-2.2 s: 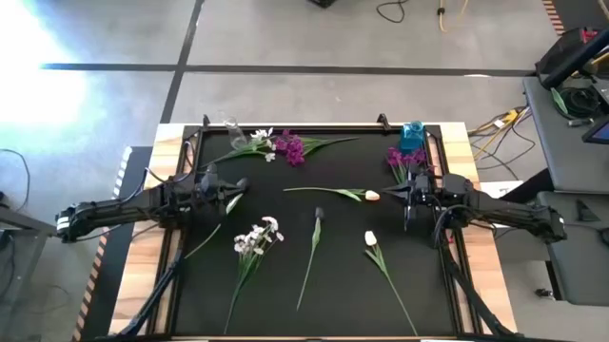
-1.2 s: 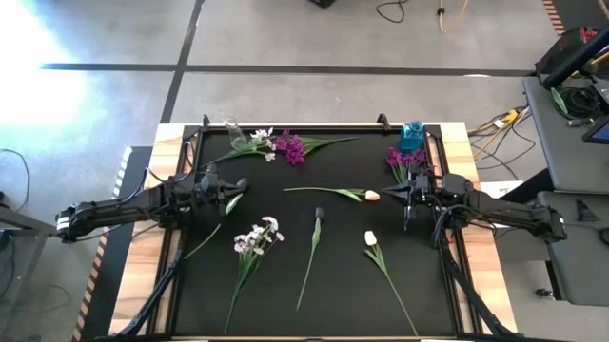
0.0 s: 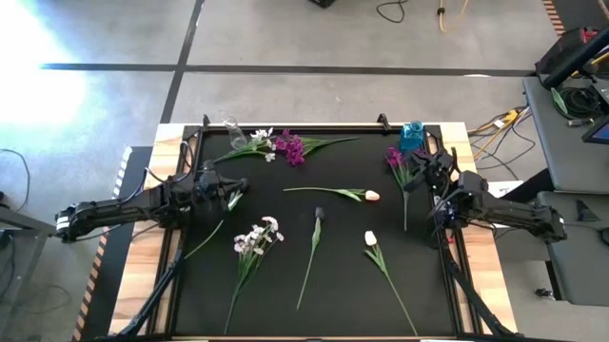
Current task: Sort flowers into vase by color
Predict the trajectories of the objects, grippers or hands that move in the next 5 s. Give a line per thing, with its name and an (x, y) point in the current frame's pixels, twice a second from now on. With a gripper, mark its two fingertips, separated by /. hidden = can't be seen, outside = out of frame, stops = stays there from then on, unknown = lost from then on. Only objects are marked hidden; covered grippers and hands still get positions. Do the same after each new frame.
purple flower sprig: (405, 175) (405, 175) (405, 175) (405, 175) (405, 175) (405, 175) (405, 175) (404, 175) (403, 164) (416, 108) (429, 80)
robot's right gripper: (400, 150)/(400, 150) (384, 173)/(384, 173) (377, 197)/(377, 197) (378, 215)/(378, 215) (396, 200)/(397, 200) (403, 184)/(409, 182) (401, 184)/(412, 183) (401, 187)/(411, 186) (398, 180)/(399, 180) (399, 108)/(400, 108) (429, 88)/(429, 88)

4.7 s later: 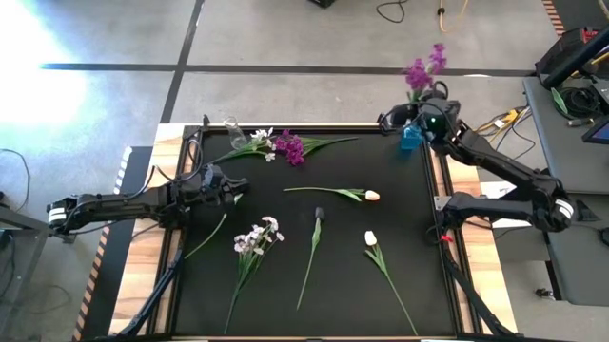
purple flower sprig: (421, 85) (429, 80) (421, 84) (416, 88) (418, 93) (418, 98) stops
robot's left gripper: (249, 185)/(249, 185) (248, 183)/(248, 183) (248, 183)/(248, 183) (248, 183)/(248, 183) (248, 182)/(248, 182) (248, 182)/(248, 182) (248, 183)/(248, 183) (244, 184)/(244, 184) (239, 189)/(239, 189) (240, 174)/(240, 174) (221, 164)/(221, 164)
robot's right gripper: (415, 97)/(415, 97) (430, 90)/(430, 90) (418, 97)/(419, 97) (413, 103)/(414, 103) (418, 108)/(421, 108) (411, 114)/(420, 114) (411, 118)/(423, 115) (423, 129)/(433, 125) (430, 127)/(431, 127) (434, 124)/(435, 124) (433, 123)/(434, 123)

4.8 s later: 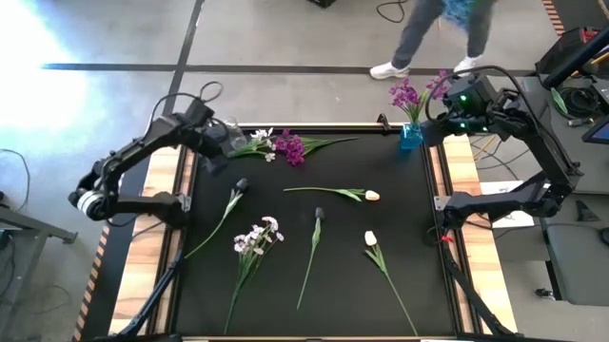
robot's left gripper: (226, 159)/(226, 159) (216, 160)/(216, 160) (218, 162)/(219, 165) (219, 163)/(221, 167) (225, 152)/(226, 156) (228, 148)/(230, 152) (222, 157)/(224, 160) (221, 158)/(222, 162) (223, 164)/(225, 168) (224, 164)/(225, 167) (239, 174)/(239, 174)

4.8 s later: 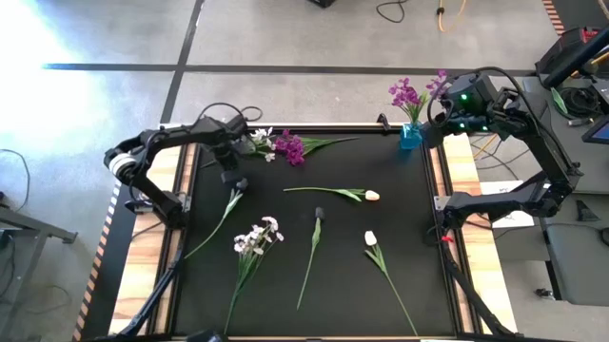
white flower sprig: (249, 148) (249, 148) (250, 149) (250, 154) (252, 163) (255, 170) (255, 170) (255, 170) (259, 167) (256, 140) (230, 96)
robot's left gripper: (233, 170)/(233, 171) (252, 159)/(252, 159) (255, 141)/(255, 141) (257, 150)/(257, 150) (264, 166)/(264, 166) (253, 170)/(253, 171) (243, 166)/(244, 173) (244, 169)/(245, 175) (246, 172)/(246, 173) (252, 152)/(252, 152) (239, 93)/(239, 93)
robot's right gripper: (431, 123)/(431, 123) (431, 123)/(431, 123) (431, 123)/(431, 122) (430, 123)/(431, 123) (430, 123)/(430, 123) (429, 124)/(429, 124) (426, 121)/(427, 121) (426, 121)/(427, 121) (420, 109)/(420, 109) (415, 108)/(415, 108) (402, 103)/(403, 103)

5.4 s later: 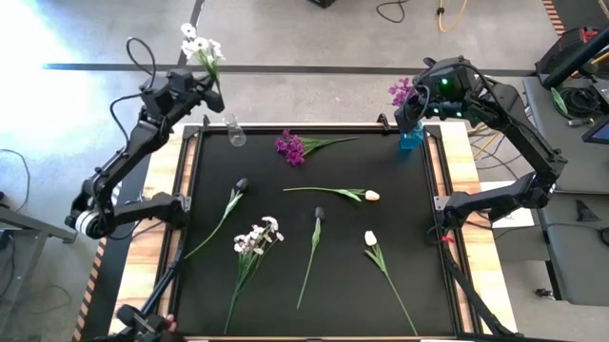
white flower sprig: (206, 59) (213, 74) (220, 89) (222, 95) stops
black tulip: (313, 247) (313, 247) (313, 247) (313, 247) (313, 247) (313, 247) (313, 247) (313, 247) (313, 247) (314, 248) (333, 211)
robot's left gripper: (217, 76)/(217, 76) (223, 92)/(223, 92) (227, 106)/(227, 106) (230, 109)/(232, 110) (227, 114)/(232, 117) (220, 127)/(222, 129) (216, 141)/(218, 144) (221, 145)/(223, 148) stops
robot's right gripper: (401, 103)/(401, 103) (401, 103)/(401, 103) (400, 101)/(400, 101) (400, 101)/(400, 101) (400, 101)/(401, 101) (404, 101)/(404, 101) (376, 138)/(376, 138) (336, 203)/(337, 203) (311, 228)/(318, 228) (312, 231)/(319, 231) (327, 194)/(327, 194)

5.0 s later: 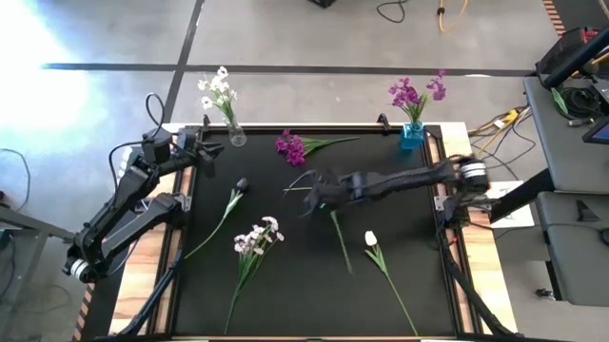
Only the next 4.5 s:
black tulip: (333, 211) (412, 112) (435, 103) (433, 101) (429, 104) (424, 111) (422, 118) stops
robot's right gripper: (327, 194)/(327, 194) (418, 98)/(418, 98) (427, 94)/(427, 94) (436, 83)/(436, 83) (435, 87)/(435, 87) (424, 99)/(424, 99) (422, 105)/(429, 103) (425, 110)/(437, 108) (426, 113)/(426, 113) (425, 113)/(427, 113)

